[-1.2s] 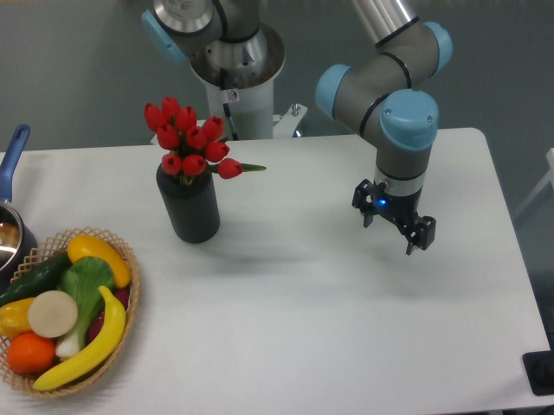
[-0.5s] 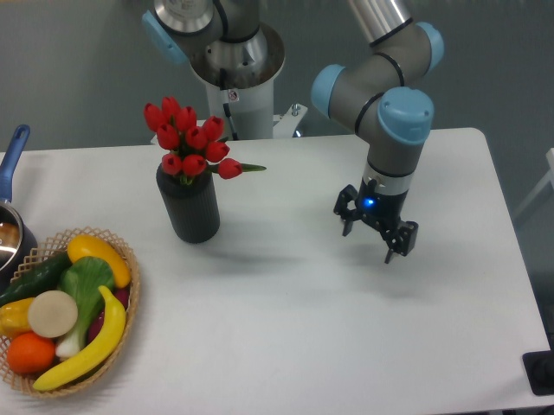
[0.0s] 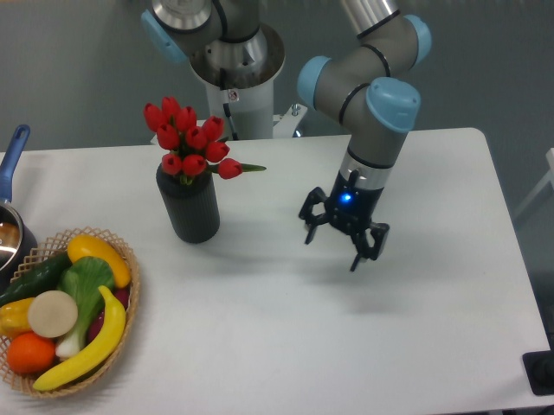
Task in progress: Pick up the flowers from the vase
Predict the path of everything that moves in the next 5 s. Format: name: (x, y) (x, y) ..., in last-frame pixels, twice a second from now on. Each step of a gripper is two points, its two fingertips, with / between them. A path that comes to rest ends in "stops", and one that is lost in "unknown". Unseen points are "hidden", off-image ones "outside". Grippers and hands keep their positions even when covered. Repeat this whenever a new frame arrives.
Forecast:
red tulip bouquet: (192, 147) (192, 147) (192, 147) (192, 147) (192, 147) (192, 147) (191, 148) (185, 153) (184, 155) (183, 153) (187, 124)
gripper: (352, 266)/(309, 242) (318, 272)/(275, 242) (284, 215)/(243, 187) (254, 187)/(215, 162) (233, 175)/(195, 150) (219, 172)/(181, 144) (218, 174)/(180, 145) (197, 177)/(176, 159) (191, 175)/(176, 162) (195, 171)/(180, 159) (194, 149)/(176, 136)

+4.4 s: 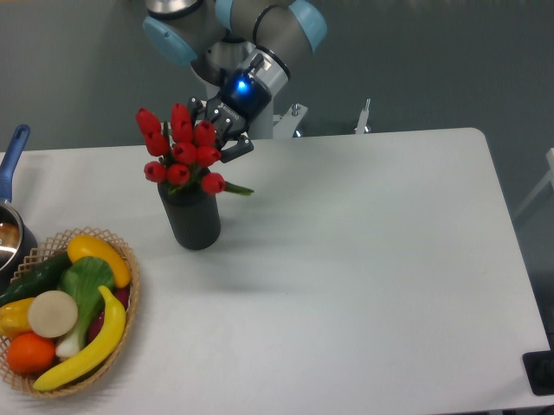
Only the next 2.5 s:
red tulip bouquet: (183, 156) (186, 127) (190, 98) (226, 101) (303, 143) (379, 185)
gripper: (195, 172)/(180, 160) (193, 152)/(176, 138) (197, 124)/(177, 109) (207, 103)/(185, 88) (300, 120)/(275, 113) (394, 181)/(369, 176)

